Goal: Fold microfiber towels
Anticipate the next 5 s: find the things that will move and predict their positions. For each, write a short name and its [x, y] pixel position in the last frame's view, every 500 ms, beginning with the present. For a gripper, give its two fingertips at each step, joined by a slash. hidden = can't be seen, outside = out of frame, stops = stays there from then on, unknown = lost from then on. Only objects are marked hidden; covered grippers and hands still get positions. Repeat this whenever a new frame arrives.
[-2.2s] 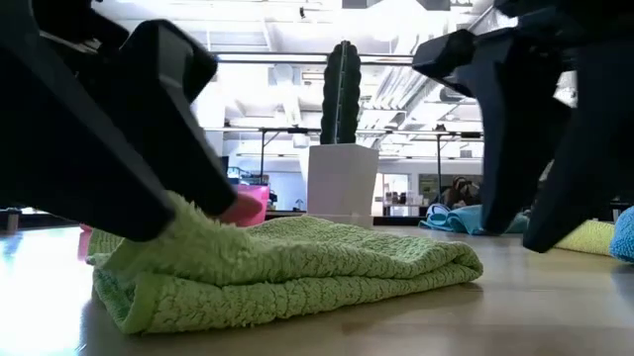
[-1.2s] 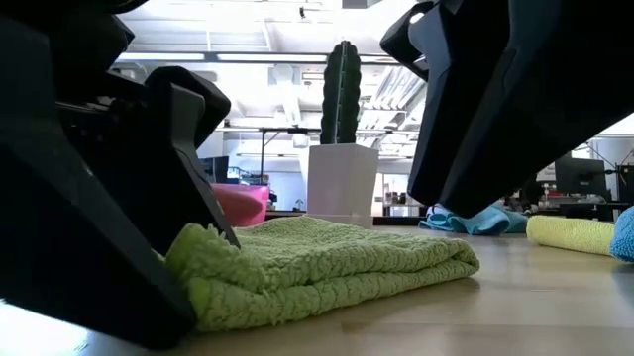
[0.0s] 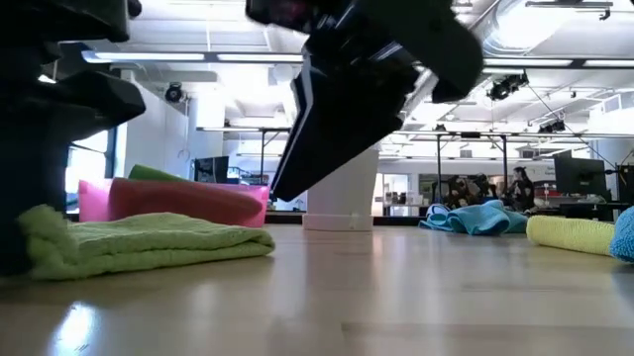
green microfiber towel: [134, 245] [126, 244] [126, 244] [134, 243] [147, 202] [220, 141] [277, 150] [267, 159] [240, 168] [220, 174] [203, 180]
robot's left gripper: [50, 256]/[20, 268] [54, 206]/outside [46, 233]/outside [58, 265]/[31, 278] [102, 179]/[102, 179] [222, 101]/[222, 101] [281, 107]/[280, 107] [290, 112]/[290, 113] [221, 152]/[221, 152] [176, 153]/[175, 153] [146, 173]/[140, 174]
robot's right gripper: [281, 197]/[279, 193] [283, 209]/[278, 210] [267, 201]/[263, 202] [277, 201]/[271, 203] [326, 85]/[320, 91] [364, 40]/[357, 47] [374, 48]/[367, 55] [369, 65]/[365, 69] [362, 78]/[359, 81] stops

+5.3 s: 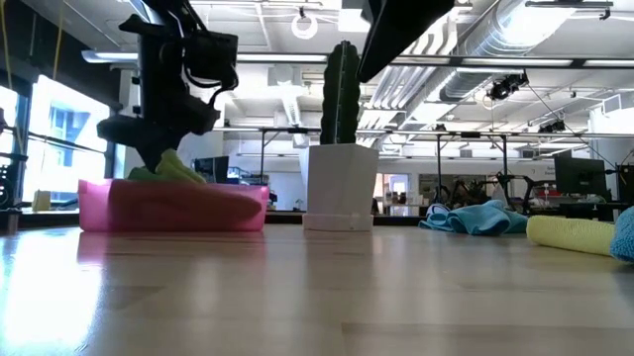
blue microfiber towel: [632, 235] [632, 235] [632, 235] [632, 235] [632, 235] [632, 235] [630, 235] [621, 234] [589, 224] [545, 208] [500, 193]
robot's left gripper: [162, 167]/[152, 172] [148, 164]/[138, 170] [207, 118]/[204, 116] outside outside outside outside outside outside [354, 4]/outside [391, 96]/[397, 85]
robot's right gripper: [365, 77]/[362, 81] [406, 65]/[399, 70] [523, 66]/[516, 70] outside outside outside outside outside [609, 87]/[608, 87] [426, 76]/[427, 77] [413, 69]/[413, 69]

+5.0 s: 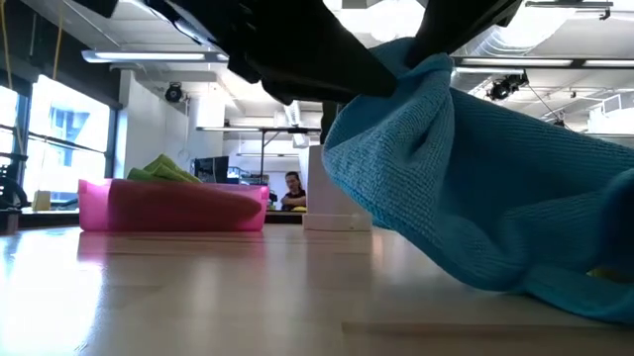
blue microfiber towel: [500, 193] [507, 193] [451, 203] [292, 257] [292, 257] [325, 223] [357, 189] [347, 168] [331, 172] [317, 182] [317, 192]
robot's left gripper: [391, 96]/[397, 85] [378, 120]/[379, 111] [323, 85]/[323, 85] [56, 115]/[56, 115] [65, 111]/[65, 111] outside outside outside outside outside outside
robot's right gripper: [413, 69]/[413, 69] [409, 67]/[409, 67] [420, 64]/[415, 71] [389, 143]/[375, 136] [263, 117]/[260, 126] [257, 156]/[254, 159] [253, 161]/[255, 159] [236, 135]/[241, 136] [226, 110]/[227, 118] [360, 249]/[348, 248] [445, 221]/[399, 239]

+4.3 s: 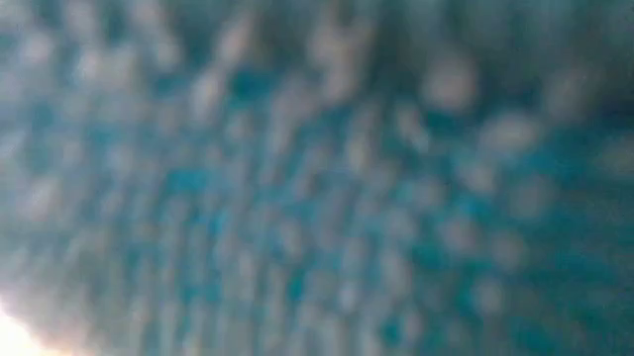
blue microfiber towel: [317, 178] [317, 188] [317, 198] [317, 210] [317, 212] [342, 173] [320, 188] [297, 203] [269, 210] [240, 218] [208, 220]
robot's left gripper: outside outside outside outside outside outside outside [202, 12]/[202, 12] [216, 39]/[216, 39] [213, 51]/[213, 51] [125, 9]/[125, 8]
robot's right gripper: [313, 223]/[306, 218] [430, 243]/[398, 257] [283, 135]/[267, 148] outside/[195, 27] outside/[183, 2] outside/[232, 3] [357, 31]/[321, 57] [425, 127]/[386, 137] [368, 133]/[351, 144] [438, 234]/[425, 230] [399, 227]/[392, 225]

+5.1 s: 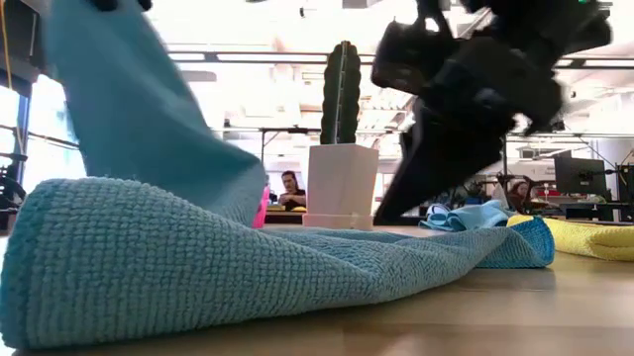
blue microfiber towel: [203, 220] [203, 235] [248, 253] [240, 258] [198, 255] stops
robot's left gripper: [105, 3]/[105, 2] [25, 98]/[25, 98] outside outside outside outside outside outside outside outside outside
robot's right gripper: [382, 219]/[379, 219] [343, 243]/[351, 244] [562, 190]/[523, 240] [314, 147]/[312, 160] [405, 238]/[399, 241] [293, 141]/[296, 147] [228, 159]/[226, 164] [176, 187]/[178, 192] [165, 227]/[167, 229] [177, 247]/[178, 247] [186, 254]/[187, 254]

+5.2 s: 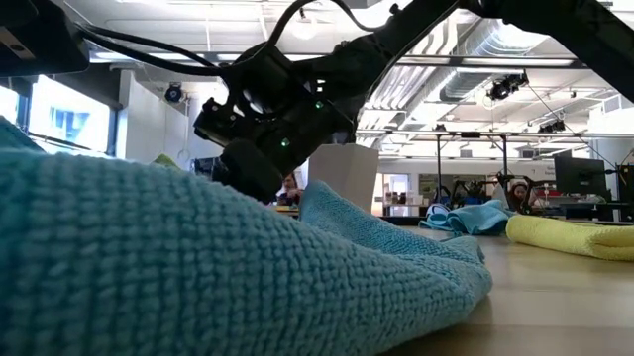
blue microfiber towel: [198, 255] [200, 247] [207, 231] [229, 209] [293, 186] [299, 152] [301, 132] [283, 139] [275, 148] [291, 163] [269, 196]
robot's left gripper: outside outside outside [96, 23]/[96, 23] [158, 72]/[158, 72] [223, 52]/[223, 52] outside [185, 9]/[185, 9] outside outside [164, 88]/[164, 88]
robot's right gripper: [187, 249]/[187, 249] [260, 242]/[260, 242] [316, 171]/[316, 171] [345, 143]/[345, 143] [367, 99]/[367, 99] [373, 88]/[373, 88] [379, 48]/[379, 48] [432, 89]/[432, 89] [482, 95]/[482, 95] [524, 90]/[524, 90] [418, 120]/[418, 120]

